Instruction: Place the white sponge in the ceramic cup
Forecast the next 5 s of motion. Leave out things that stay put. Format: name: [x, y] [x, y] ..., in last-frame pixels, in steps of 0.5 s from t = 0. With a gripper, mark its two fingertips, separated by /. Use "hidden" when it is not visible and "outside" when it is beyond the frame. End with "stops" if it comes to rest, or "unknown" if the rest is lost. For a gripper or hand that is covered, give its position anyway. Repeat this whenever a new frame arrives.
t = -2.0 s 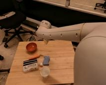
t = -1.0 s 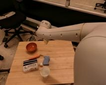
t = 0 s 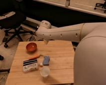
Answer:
blue sponge: [46, 61] [46, 61] [46, 61] [46, 61] [46, 61] [46, 61] [47, 60] [47, 60] [48, 59] [49, 59] [49, 60]
robot's right gripper: [46, 43]/[53, 34] [46, 43]/[53, 34] [46, 47]/[54, 38] [43, 56]/[53, 48] [42, 59]/[52, 52] [41, 61]/[50, 54] [42, 61]/[51, 56] [43, 60]/[51, 56] [46, 58]/[49, 56] [49, 56]/[49, 55] [49, 57]/[50, 57]

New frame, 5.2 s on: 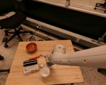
blue sponge: [49, 61] [46, 62] [45, 66] [42, 68] [45, 66] [43, 67] [43, 67] [44, 67] [44, 68] stops
robot's right gripper: [49, 57]/[50, 57] [47, 59]/[47, 58] [44, 63]/[45, 62] [42, 65]/[43, 64] [45, 63]/[46, 62] [43, 63]/[44, 63] [40, 68]/[44, 61] [39, 70]/[48, 59] [38, 71]/[47, 60] stops

